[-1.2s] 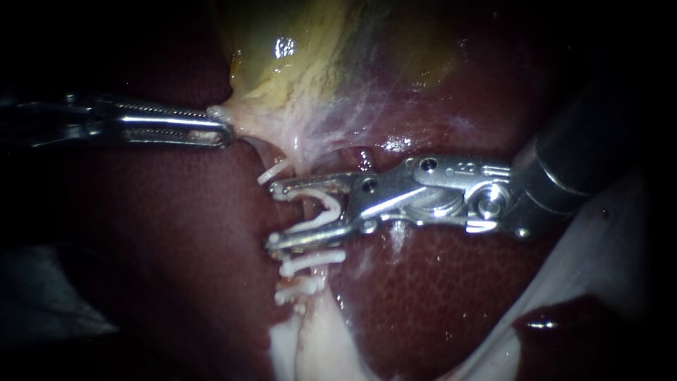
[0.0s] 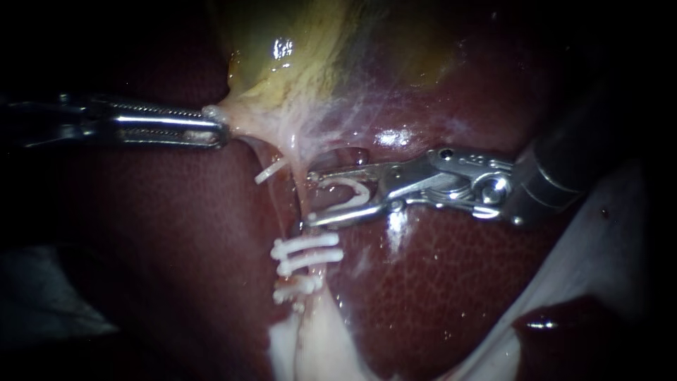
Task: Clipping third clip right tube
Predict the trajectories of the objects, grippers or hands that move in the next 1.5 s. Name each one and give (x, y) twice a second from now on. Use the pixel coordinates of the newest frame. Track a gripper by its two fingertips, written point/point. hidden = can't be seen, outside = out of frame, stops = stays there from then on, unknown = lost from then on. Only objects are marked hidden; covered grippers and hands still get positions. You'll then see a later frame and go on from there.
white surgical clip: (341, 196) (306, 214) (298, 212) (297, 210)
right gripper: (311, 177)/(307, 222) (271, 194)/(271, 238) (261, 194)/(261, 233) (260, 203)/(260, 226)

